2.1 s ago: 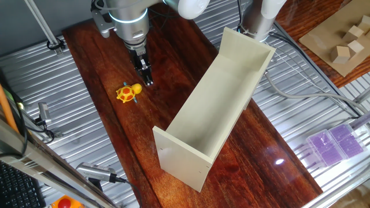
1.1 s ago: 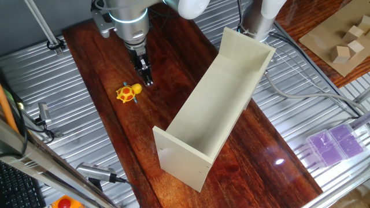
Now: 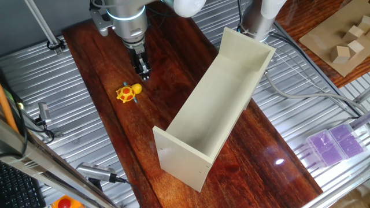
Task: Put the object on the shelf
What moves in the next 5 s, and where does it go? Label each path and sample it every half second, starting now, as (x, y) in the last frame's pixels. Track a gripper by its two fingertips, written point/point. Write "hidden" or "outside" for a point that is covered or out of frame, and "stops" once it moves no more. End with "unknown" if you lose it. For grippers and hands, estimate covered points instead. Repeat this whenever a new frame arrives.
gripper: (143, 81)/(139, 73) (141, 77)/(141, 77) (141, 77)/(141, 77) (141, 77)/(141, 77) (141, 77)/(141, 77) (141, 77)/(141, 77) (139, 77)/(139, 77) (128, 80)/(128, 80) (128, 80)/(128, 80) (128, 83)/(126, 81) (130, 90)/(123, 83)

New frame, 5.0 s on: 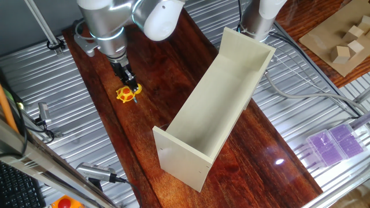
gripper: (130, 90)/(123, 83) (133, 91)/(121, 80) (137, 91)/(126, 79) (139, 91)/(128, 80) (140, 90)/(129, 79) (139, 92)/(128, 80) (142, 92)/(131, 81) (142, 92)/(131, 81) (141, 95)/(132, 84) (140, 96)/(132, 88) (139, 95)/(133, 89)

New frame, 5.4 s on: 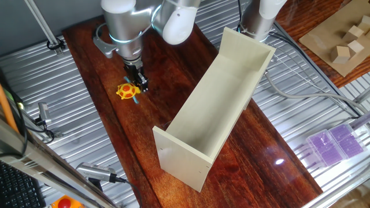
yellow toy turtle: (129, 90) (129, 85) (127, 82) (128, 83) (134, 78) (139, 74) (140, 76) (148, 73) (150, 74) (153, 75) (157, 75)
gripper: (140, 93)/(134, 87) (141, 86)/(135, 81) (139, 82)/(133, 77) (139, 83)/(132, 78) (143, 78)/(136, 74) (152, 71)/(145, 66) (153, 73)/(145, 68) (163, 70)/(155, 66) (163, 70)/(155, 66) (167, 71)/(157, 67) (173, 71)/(163, 67)

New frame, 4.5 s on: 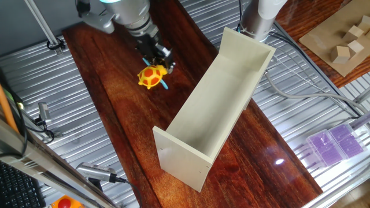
yellow toy turtle: (153, 75) (157, 75) (161, 76) (170, 80) (178, 85) (186, 92) (192, 97) (198, 100) (202, 102) stops
gripper: (167, 71)/(157, 67) (173, 71)/(163, 67) (174, 70)/(164, 67) (183, 74)/(173, 71) (197, 80)/(187, 75) (204, 89)/(194, 84) (210, 95)/(201, 89) (216, 99)/(207, 93) (219, 102)/(210, 95) stops

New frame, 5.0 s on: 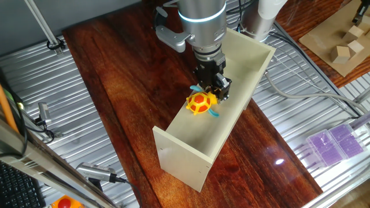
gripper: (219, 102)/(210, 95) (219, 102)/(210, 96) (220, 101)/(206, 92) (218, 89)/(203, 80) (210, 79)/(196, 71) (199, 73)/(194, 71) (197, 72)/(197, 72) (179, 72)/(179, 72) (167, 72)/(167, 72) (162, 73)/(162, 73) (146, 75)/(146, 75)

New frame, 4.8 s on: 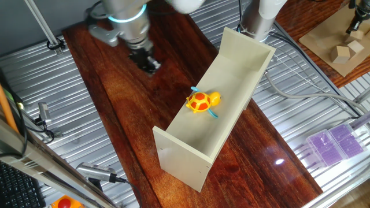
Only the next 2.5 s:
wooden block: (354, 38) (359, 39) (362, 40) stops
gripper: (149, 75)/(149, 75) (149, 74)/(149, 74) (166, 72)/(166, 72) (146, 73)/(146, 73) (144, 72)/(144, 72) (143, 74)/(143, 74)

